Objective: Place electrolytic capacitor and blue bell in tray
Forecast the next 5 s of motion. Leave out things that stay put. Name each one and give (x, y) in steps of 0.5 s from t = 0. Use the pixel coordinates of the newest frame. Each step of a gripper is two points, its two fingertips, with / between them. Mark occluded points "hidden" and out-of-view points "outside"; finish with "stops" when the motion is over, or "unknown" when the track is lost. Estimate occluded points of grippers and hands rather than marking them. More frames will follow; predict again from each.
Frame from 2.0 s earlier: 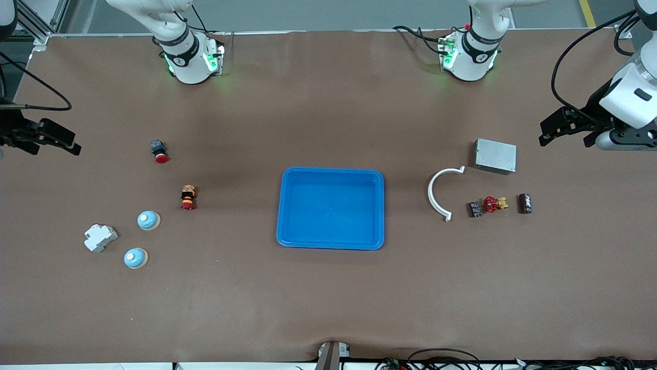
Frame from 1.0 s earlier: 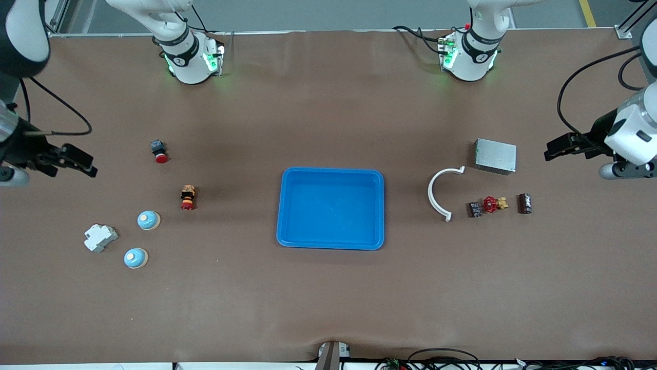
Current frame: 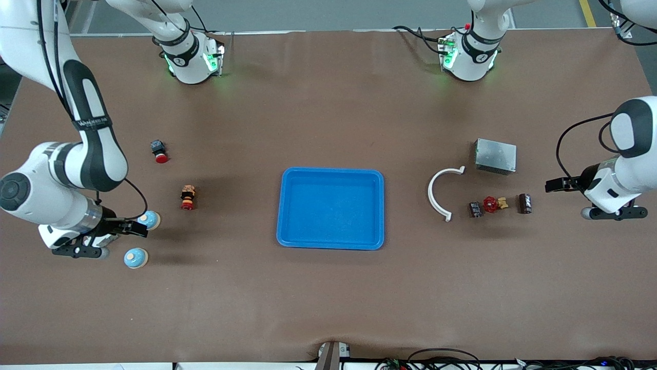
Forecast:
blue bell: (135, 258) (135, 258) (135, 258) (135, 258) (136, 258) (139, 258) (142, 249) (147, 239) (205, 208) (259, 193) (284, 190)
black electrolytic capacitor: (525, 203) (525, 203) (525, 203) (525, 203) (525, 203) (525, 203) (536, 203) (545, 202) (509, 199) (435, 193) (381, 199)
robot's left gripper: (548, 189)/(579, 188) (531, 203)/(560, 202) (521, 211)/(547, 210) (518, 209)/(545, 207) (514, 204)/(540, 203) (521, 204)/(531, 204) (529, 207)/(538, 207) (540, 204)/(551, 204) (502, 201)/(513, 198) (433, 191)/(443, 185) (382, 193)/(390, 186)
robot's right gripper: (116, 232)/(144, 234) (115, 245)/(143, 246) (119, 249)/(146, 250) (123, 253)/(149, 253) (124, 254)/(150, 253) (130, 256)/(147, 255) (132, 257)/(150, 256) (136, 235)/(155, 237) (199, 200)/(218, 205) (251, 186)/(268, 194) (278, 183)/(293, 191)

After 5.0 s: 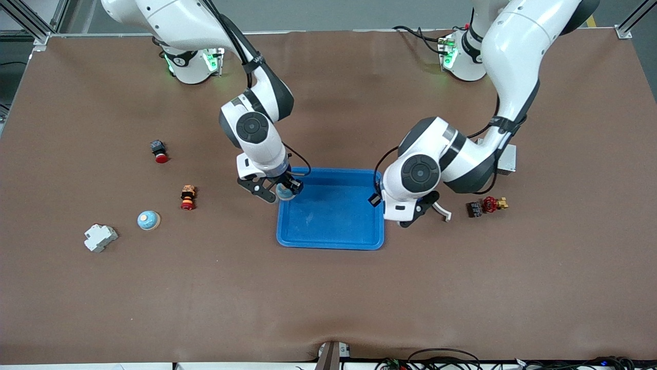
blue bell: (286, 190) (292, 197) (299, 198) (304, 196) stops
black electrolytic capacitor: (376, 199) (365, 201) (358, 198) hidden hidden hidden (365, 192) stops
robot's left gripper: (379, 193)/(387, 186) (368, 194)/(375, 187) (363, 190)/(369, 183) (362, 193)/(368, 186) (362, 194)/(368, 187) (361, 199)/(370, 188) (373, 204)/(394, 183) (433, 183)/(466, 171) (467, 181)/(500, 175) (470, 196)/(501, 193) (470, 213)/(499, 210)
robot's right gripper: (279, 183)/(294, 191) (286, 189)/(300, 198) (294, 190)/(307, 199) (300, 186)/(314, 195) (302, 187)/(315, 197) (301, 187)/(316, 197) (304, 184)/(325, 198) (285, 186)/(311, 197) (203, 221)/(234, 225) (129, 240)/(160, 238) (122, 231)/(152, 228)

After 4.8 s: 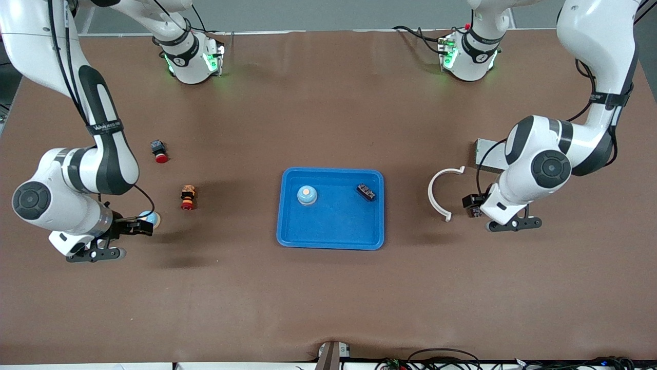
blue bell: (149, 220) (149, 220) (149, 220) (149, 220) (149, 220) (149, 220) (149, 220) (148, 220) (144, 222) (164, 221) (217, 212)
black electrolytic capacitor: (475, 210) (475, 210) hidden hidden hidden hidden hidden (464, 213) (444, 218) (401, 215) (367, 214)
robot's left gripper: (469, 206)/(499, 203) (467, 214)/(496, 210) (457, 210)/(485, 207) (454, 207)/(481, 205) (458, 207)/(485, 205) (454, 208)/(481, 205) (463, 211)/(476, 209) (465, 212)/(475, 211) (450, 217)/(459, 213) (402, 207)/(411, 201) (366, 212)/(373, 206)
robot's right gripper: (119, 236)/(149, 233) (126, 227)/(155, 225) (120, 223)/(148, 222) (127, 223)/(154, 221) (129, 222)/(156, 221) (131, 221)/(157, 220) (133, 219)/(159, 218) (138, 219)/(156, 218) (134, 220)/(152, 220) (149, 220)/(168, 221) (213, 205)/(232, 210)

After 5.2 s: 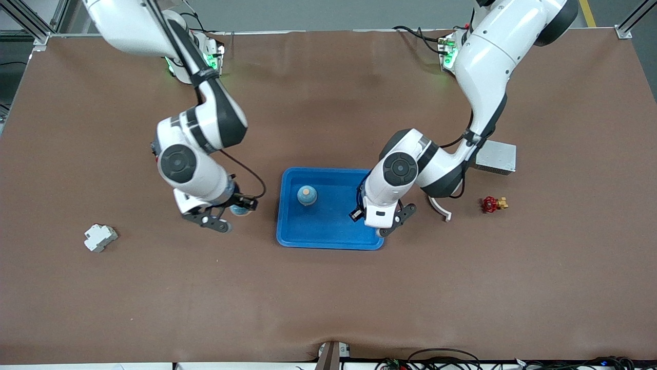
blue bell: (240, 207) (276, 208) (298, 215) (302, 218) stops
robot's left gripper: (358, 216)/(365, 209) (356, 221)/(363, 215) (355, 224)/(362, 217) (354, 226)/(364, 217) (349, 233)/(368, 214) (374, 222)/(397, 204) (443, 195)/(474, 183) (531, 163)/(564, 161) (544, 150)/(580, 148) (551, 154)/(589, 152) (555, 157)/(592, 155)
robot's right gripper: (233, 200)/(251, 206) (269, 201)/(285, 209) (291, 206)/(307, 215) (300, 210)/(314, 220) (302, 211)/(316, 220) (299, 213)/(314, 222) (298, 214)/(313, 223) (297, 212)/(318, 226) (297, 212)/(319, 226) (291, 207)/(315, 219) (251, 221)/(279, 229)

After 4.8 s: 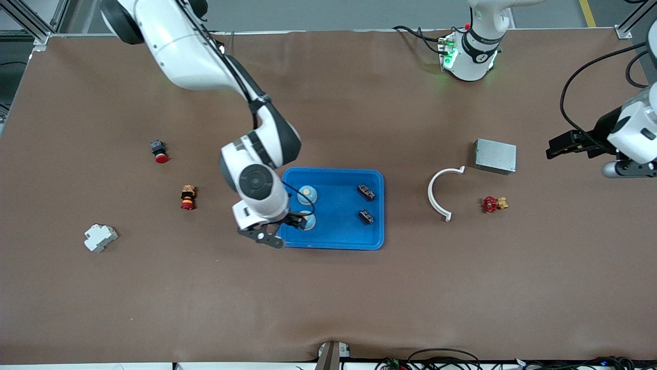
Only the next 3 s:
robot's left gripper: (548, 156)/(586, 155) (563, 157)/(601, 155) (556, 150)/(595, 150) (549, 144)/(588, 145) (557, 145)/(596, 145) (543, 148)/(583, 148) (539, 151)/(579, 151)
robot's right gripper: (271, 215)/(298, 225) (211, 224)/(242, 231) (122, 226)/(158, 228) (57, 213)/(99, 212) (10, 172)/(52, 175) (19, 166)/(58, 168) (25, 165)/(63, 166)

